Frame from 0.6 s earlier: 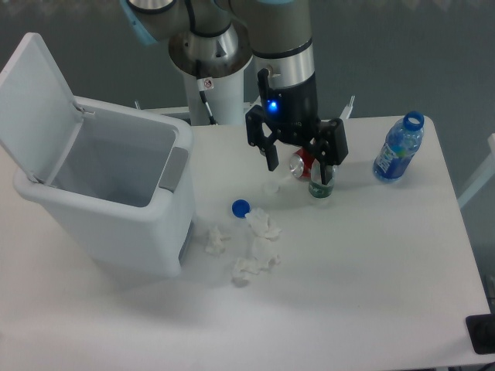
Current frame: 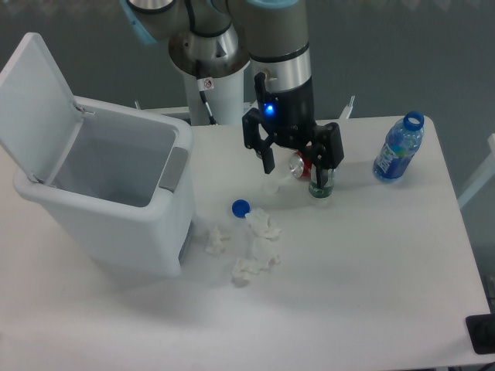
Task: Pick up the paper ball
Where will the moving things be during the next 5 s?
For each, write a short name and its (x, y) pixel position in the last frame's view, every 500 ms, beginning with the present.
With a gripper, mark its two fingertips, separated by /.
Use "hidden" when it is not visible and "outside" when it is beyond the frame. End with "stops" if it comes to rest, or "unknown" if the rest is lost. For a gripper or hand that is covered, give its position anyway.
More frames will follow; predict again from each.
gripper: (320, 185)/(271, 171) (311, 190)/(265, 175) (292, 217)/(250, 197) (287, 241)/(248, 219) (280, 263)/(244, 239) (271, 270)/(236, 245) (266, 276)/(232, 251) (264, 281)/(230, 257) (262, 283)/(228, 259) (255, 286)/(222, 261) (247, 281)/(232, 270)

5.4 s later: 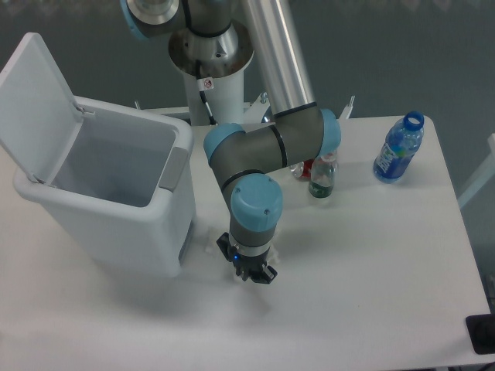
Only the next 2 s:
crumpled white paper ball: (244, 272) (251, 273) (258, 269) (272, 240) (284, 212)
gripper: (247, 278)/(238, 271) (253, 271)/(253, 271) (259, 263)/(259, 263) (278, 213)/(278, 213) (285, 200)/(285, 200)

